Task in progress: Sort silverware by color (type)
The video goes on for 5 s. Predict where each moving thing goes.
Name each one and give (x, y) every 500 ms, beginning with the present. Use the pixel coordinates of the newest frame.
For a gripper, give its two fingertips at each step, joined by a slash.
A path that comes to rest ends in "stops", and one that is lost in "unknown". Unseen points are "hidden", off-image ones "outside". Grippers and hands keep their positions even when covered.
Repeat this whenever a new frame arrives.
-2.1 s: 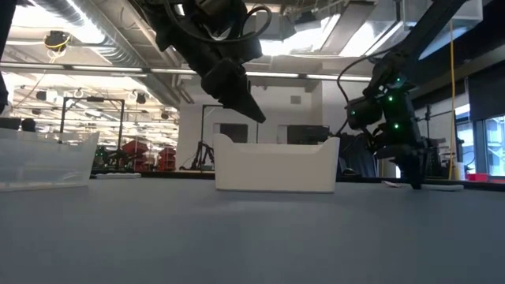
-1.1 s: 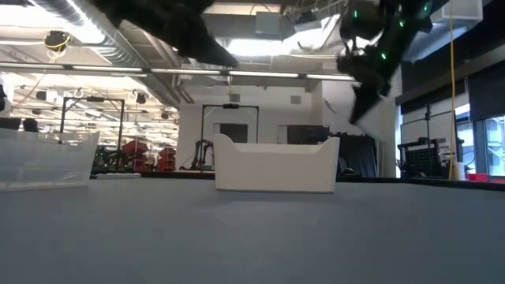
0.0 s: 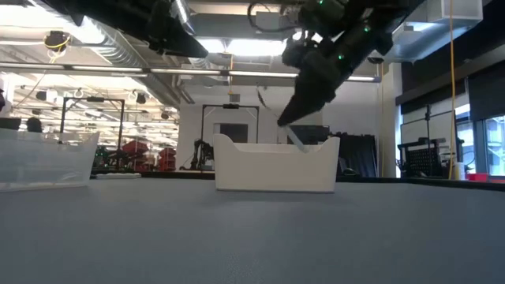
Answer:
white-handled fork: (282, 123) (287, 133) hidden hidden hidden hidden hidden hidden hidden hidden hidden
white-handled spoon: hidden hidden hidden hidden hidden hidden hidden hidden hidden (311, 88) (283, 109)
white plastic bin: (276, 166) (276, 166) (276, 166) (276, 166) (276, 166) (276, 166) (276, 166) (276, 166) (270, 166) (264, 166) (264, 166)
robot's right gripper: (280, 123)/(280, 124) (288, 134)/(288, 135) (339, 91)/(337, 98) (448, 132)/(447, 135) outside outside outside outside (414, 132)/(414, 132) (288, 69)/(288, 69) (277, 110)/(277, 110)

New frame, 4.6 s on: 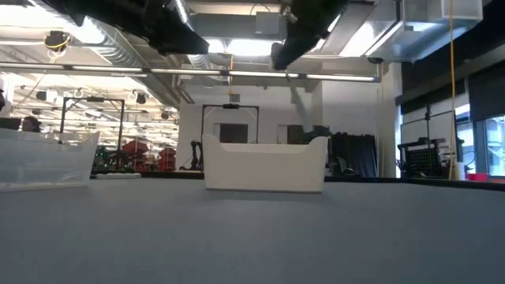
white-handled spoon: (290, 85) (281, 114) hidden hidden hidden hidden hidden hidden hidden hidden hidden
robot's left gripper: (208, 50)/(209, 47) (208, 51)/(209, 48) (209, 50)/(209, 47) (214, 46)/(212, 40) (138, 11)/outside outside outside outside (13, 140)/outside (233, 40)/(231, 37) (276, 56)/(276, 55)
robot's right gripper: (279, 70)/(279, 70) (276, 118)/(276, 118) (275, 100)/(276, 100) (309, 84)/(301, 86) outside/(331, 3) outside/(314, 5) outside/(311, 15) outside/(318, 13) outside/(312, 8) outside/(323, 12) (327, 34)/(323, 36)

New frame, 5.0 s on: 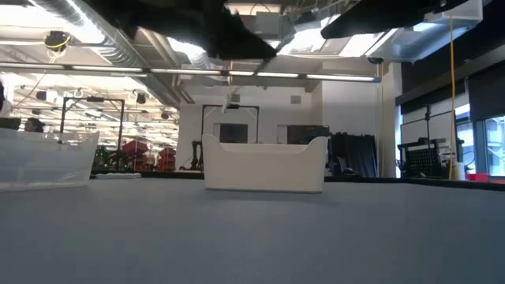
grey-handled spoon: hidden hidden hidden hidden hidden hidden hidden hidden (69, 52) (107, 36) (65, 56)
robot's left gripper: (276, 56)/(276, 55) (272, 126)/(273, 127) (239, 97)/(237, 95) (43, 83)/(12, 62) outside outside outside outside (97, 46)/(93, 44) (147, 17)/(145, 15) (97, 53)/(95, 51)
robot's right gripper: (327, 34)/(323, 36) (314, 55)/(312, 56) (316, 55)/(312, 57) (333, 6)/(317, 20) (330, 7)/(314, 17) (322, 16)/(309, 22) (322, 16)/(309, 22) (326, 10)/(312, 21) (350, 35)/(333, 50) (337, 64)/(327, 68) (333, 51)/(331, 50)

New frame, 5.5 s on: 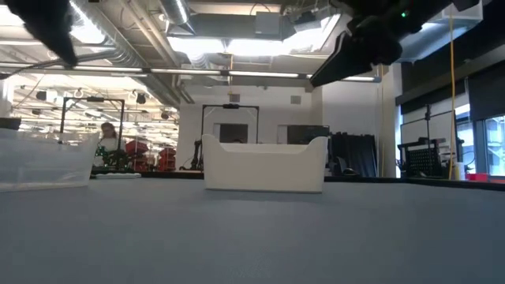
grey-handled spoon: (47, 64) (11, 91) (18, 102) (20, 100) (20, 98) (21, 103) (24, 117) hidden hidden hidden hidden
robot's left gripper: (74, 66)/(74, 65) (20, 103)/(20, 102) (24, 106)/(24, 106) (27, 106)/(27, 105) (30, 103)/(30, 102) (43, 102)/(44, 102) (32, 121)/(32, 121) (50, 116)/(49, 114) (117, 47)/(110, 36) (117, 60)/(106, 45) (134, 43)/(126, 26)
robot's right gripper: (314, 83)/(312, 81) (297, 91)/(298, 96) (283, 118)/(286, 120) (280, 118)/(282, 120) (300, 104)/(299, 103) (337, 91)/(337, 90) (351, 101)/(350, 102) (377, 90)/(373, 97) outside outside outside

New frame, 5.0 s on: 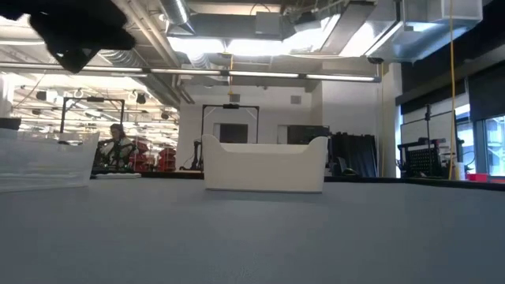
grey-handled fork: hidden (425, 61) (285, 41) (275, 49) (261, 59) (261, 59) (158, 17) (78, 60) (38, 85) hidden hidden
robot's left gripper: (134, 43)/(126, 26) (202, 36)/(203, 27) (233, 44)/(234, 39) (250, 37)/(252, 28) (256, 21)/(258, 12) (256, 11)/(256, 10) (219, 1)/(219, 0) (97, 56)/(97, 56) (30, 107)/(30, 107) (49, 111)/(47, 113) (138, 78)/(140, 80)
robot's right gripper: outside (443, 93)/(441, 93) (272, 28)/(272, 28) (267, 42)/(266, 42) (254, 54)/(253, 54) (254, 56)/(253, 56) (285, 27)/(282, 31) (292, 37)/(289, 41) (293, 38)/(289, 42) (292, 37)/(288, 40) (283, 56)/(283, 55)

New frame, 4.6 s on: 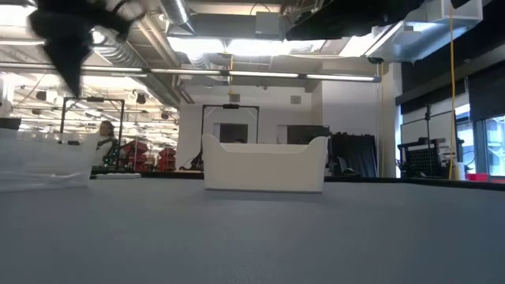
grey-handled spoon: (116, 176) (116, 176) (116, 176) (116, 176) (116, 176) (116, 176) (120, 176) (134, 149) (122, 101) (64, 78) (41, 107)
robot's left gripper: (77, 99)/(76, 100) (143, 85)/(146, 88) (128, 129)/(134, 132) (131, 165)/(136, 167) (123, 174)/(128, 177) (122, 178)/(126, 180) (131, 180)/(131, 181) (158, 157)/(159, 158) (171, 81)/(172, 81) (118, 65)/(119, 64) (75, 107)/(76, 107)
robot's right gripper: (291, 36)/(287, 39) (282, 66)/(282, 64) (279, 83)/(281, 82) (280, 86)/(282, 85) (278, 89)/(280, 88) (277, 87)/(278, 87) (276, 87)/(278, 87) (276, 86)/(278, 86) (281, 92)/(282, 92) (281, 85)/(280, 85) (281, 85)/(280, 85)

